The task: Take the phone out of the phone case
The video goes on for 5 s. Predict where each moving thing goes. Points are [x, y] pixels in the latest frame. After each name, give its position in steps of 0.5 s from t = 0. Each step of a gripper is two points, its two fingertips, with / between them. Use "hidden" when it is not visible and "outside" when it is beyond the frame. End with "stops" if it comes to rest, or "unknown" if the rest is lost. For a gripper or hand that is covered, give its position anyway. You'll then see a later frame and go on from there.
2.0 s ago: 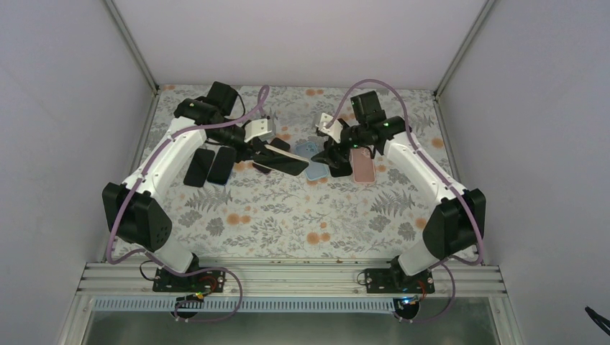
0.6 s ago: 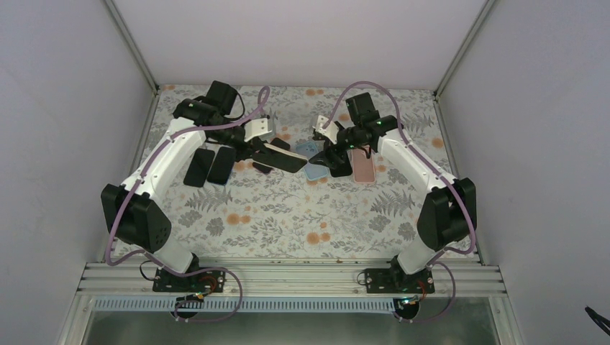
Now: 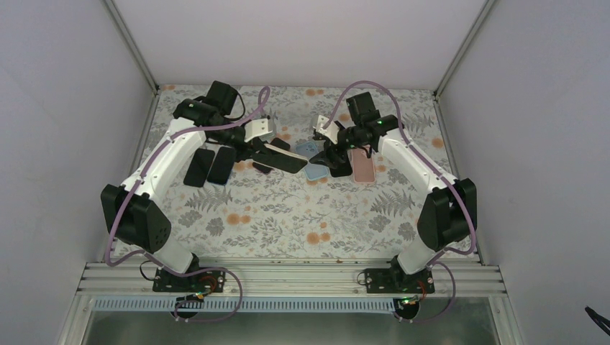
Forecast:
robot's right gripper: [311, 161]/[315, 139] [311, 162]/[315, 140] [311, 163]/[315, 140] [309, 163]/[313, 140] [309, 163]/[313, 141] [310, 161]/[313, 139] [310, 160]/[314, 138] [310, 162]/[314, 140] [310, 160]/[314, 139] [306, 151]/[312, 131] [296, 162]/[301, 140]

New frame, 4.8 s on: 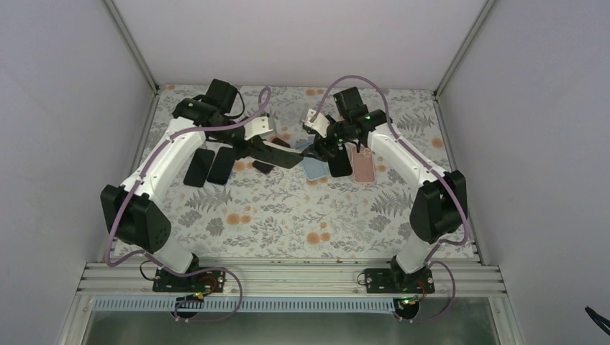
dark smartphone: [275, 154] [274, 167] [272, 179] [271, 163] [271, 141] [294, 88] [299, 69] [297, 68] [293, 68] stops
cream phone case: [276, 153] [275, 166] [273, 178] [271, 163] [271, 141] [295, 88] [301, 69] [299, 68] [295, 68] stops
robot's left gripper: [271, 150]/[271, 152] [272, 160]/[272, 162] [269, 170]/[269, 172] [268, 166]/[269, 170] [257, 87]/[273, 122] [275, 82]/[296, 112] [283, 78]/[305, 105] [285, 78]/[307, 103] [281, 74]/[304, 98] [274, 74]/[299, 97] [270, 71]/[296, 94]
robot's right gripper: [301, 155]/[308, 133] [288, 166]/[290, 144] [282, 180]/[277, 163] [280, 175]/[280, 174] [283, 139]/[283, 138] [305, 92]/[306, 91] [307, 79]/[308, 79] [304, 80]/[305, 80] stops

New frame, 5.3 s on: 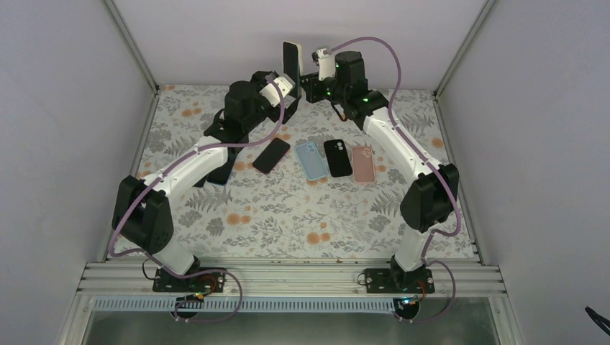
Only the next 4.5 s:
dark smartphone: [291, 69] [291, 69] [292, 66] [291, 60] [286, 58] [282, 68] [277, 92] [284, 168] [290, 195] [290, 196]
cream phone case: [293, 69] [293, 69] [294, 66] [294, 61] [291, 58] [309, 70] [351, 97] [388, 136] [391, 171] [392, 174]
robot's left gripper: [275, 73]/[299, 97] [276, 75]/[300, 99] [274, 75]/[299, 97] [264, 67]/[289, 84] [262, 63]/[270, 67] [269, 78]/[272, 79] [256, 100]/[257, 102] [270, 171]/[271, 173] [269, 181]/[267, 189] [289, 164]/[285, 190]
robot's right gripper: [300, 79]/[301, 79] [300, 79]/[301, 79] [300, 80]/[301, 80] [295, 75]/[295, 75] [283, 74]/[284, 74] [290, 82]/[291, 82] [361, 111]/[362, 111] [404, 155]/[405, 155] [396, 181]/[403, 181] [411, 158]/[438, 152]

